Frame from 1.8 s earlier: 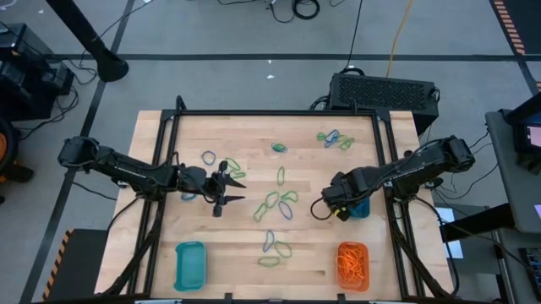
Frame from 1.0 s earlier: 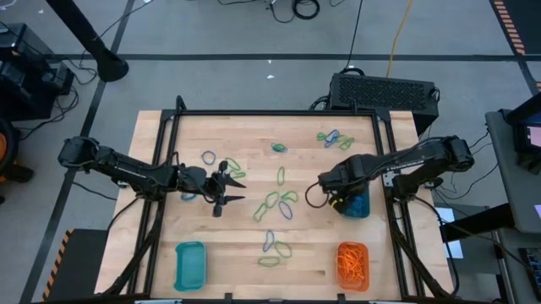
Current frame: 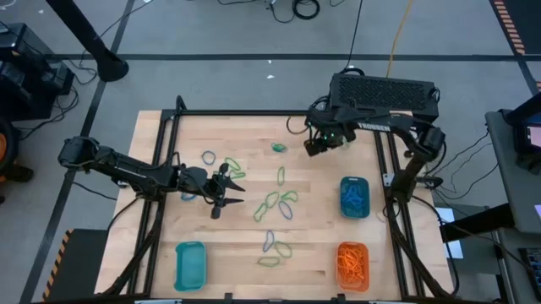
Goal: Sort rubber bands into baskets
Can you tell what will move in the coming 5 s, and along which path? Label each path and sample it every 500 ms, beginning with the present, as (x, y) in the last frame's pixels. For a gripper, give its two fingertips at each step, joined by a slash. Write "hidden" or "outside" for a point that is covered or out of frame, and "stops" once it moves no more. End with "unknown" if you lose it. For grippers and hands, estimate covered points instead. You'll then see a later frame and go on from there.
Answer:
robot's right gripper: (323, 151)/(328, 149) (323, 141)/(327, 140) (323, 144)/(327, 142) (326, 142)/(326, 142) (329, 124)/(329, 124) (330, 152)/(330, 152) (347, 192)/(347, 192) (357, 197)/(357, 196) (356, 199)/(362, 195) (307, 207)/(312, 203) (281, 234)/(281, 227)

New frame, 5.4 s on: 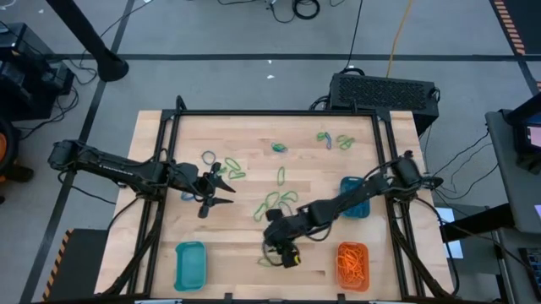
blue rubber band: (269, 241) hidden hidden hidden hidden hidden hidden hidden (354, 199) stops
robot's left gripper: (235, 192)/(233, 202) (235, 193)/(233, 202) (235, 193)/(233, 202) (233, 199)/(230, 208) (226, 206)/(223, 215) (226, 203)/(225, 212) (221, 198)/(221, 207) (221, 199)/(220, 208) (220, 199)/(220, 208) (208, 191)/(211, 199) (191, 179)/(196, 186)
robot's right gripper: (268, 250)/(266, 242) (266, 253)/(263, 245) (266, 247)/(265, 245) (261, 238)/(261, 238) (298, 218)/(298, 218) (330, 198)/(330, 198) (353, 198)/(353, 198) (352, 193)/(353, 192) (351, 191)/(354, 187) (340, 195)/(345, 188) (284, 189)/(284, 179)

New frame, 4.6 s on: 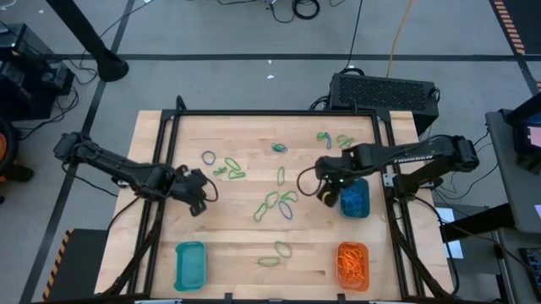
blue rubber band: hidden (188, 195) (188, 195) (188, 195) hidden hidden hidden hidden hidden (238, 199) (239, 199)
robot's left gripper: (202, 187)/(206, 195) (188, 179)/(193, 185) (187, 183)/(192, 190) (187, 184)/(191, 191) (189, 187)/(190, 187) (196, 186)/(196, 186) (214, 184)/(214, 184) (233, 192)/(233, 192) (236, 195)/(236, 195) stops
robot's right gripper: (328, 192)/(333, 185) (283, 190)/(283, 180) (274, 206)/(273, 196) (273, 206)/(273, 196) (273, 206)/(272, 195) (270, 207)/(269, 197) (240, 203)/(240, 193) (237, 201)/(237, 191) (238, 200)/(238, 191) (238, 200)/(238, 191) (239, 196)/(239, 196)

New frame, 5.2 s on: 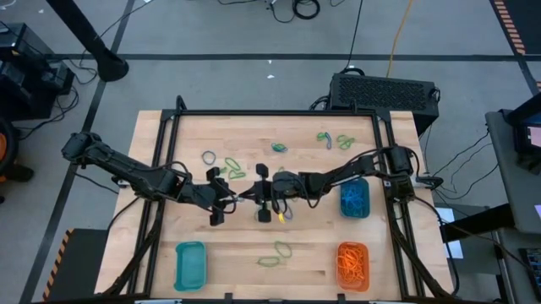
blue rubber band: (239, 199) (261, 193) hidden hidden hidden hidden hidden hidden (353, 197) stops
robot's left gripper: (236, 194)/(237, 200) (225, 181)/(226, 192) (242, 178)/(241, 189) (244, 167)/(242, 178) (245, 169)/(242, 181) stops
robot's right gripper: (239, 195)/(239, 195) (269, 189)/(269, 189) (336, 187)/(336, 187) (349, 190)/(349, 190) (353, 191)/(356, 189) (360, 194)/(367, 188) (355, 194)/(361, 190) (348, 176)/(354, 172) (303, 186)/(307, 181) (286, 178)/(289, 172) (283, 153)/(285, 147)

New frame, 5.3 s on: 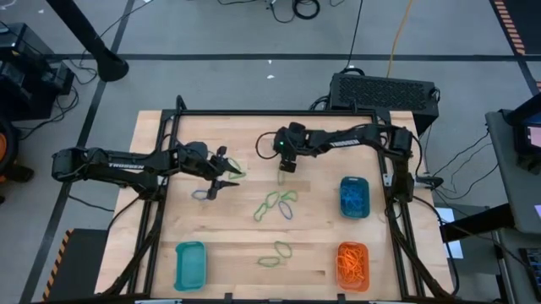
blue rubber band: hidden hidden hidden hidden (280, 151) (296, 148) (317, 182) hidden hidden hidden (354, 200)
robot's right gripper: (283, 151)/(285, 145) (285, 151)/(287, 145) (284, 152)/(285, 146) (288, 150)/(288, 148) (288, 148)/(288, 148) (292, 151)/(292, 151) (330, 198)/(330, 198) (360, 199)/(360, 199) (365, 199)/(366, 198) (364, 201)/(368, 196) (314, 203)/(318, 197)

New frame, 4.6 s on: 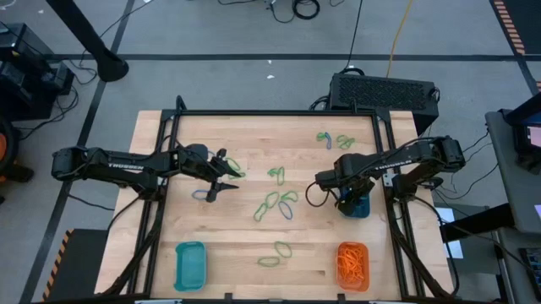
blue rubber band: (286, 210) (286, 210) hidden hidden hidden hidden hidden hidden hidden hidden (354, 198)
robot's left gripper: (241, 177)/(238, 188) (240, 177)/(238, 188) (245, 189)/(240, 200) (251, 199)/(246, 209) (252, 199)/(246, 210) (252, 199)/(247, 209) (245, 187)/(242, 198) (229, 173)/(227, 184) (228, 174)/(226, 186) (229, 175)/(228, 187) (234, 177)/(232, 188)
robot's right gripper: (362, 201)/(366, 195) (301, 204)/(304, 198) (281, 219)/(282, 212) (287, 219)/(289, 212) (289, 218)/(291, 213) (296, 210)/(296, 210) (332, 191)/(332, 191) (354, 196)/(354, 196) (359, 203)/(359, 202) (359, 205)/(361, 201) (337, 188)/(340, 182)

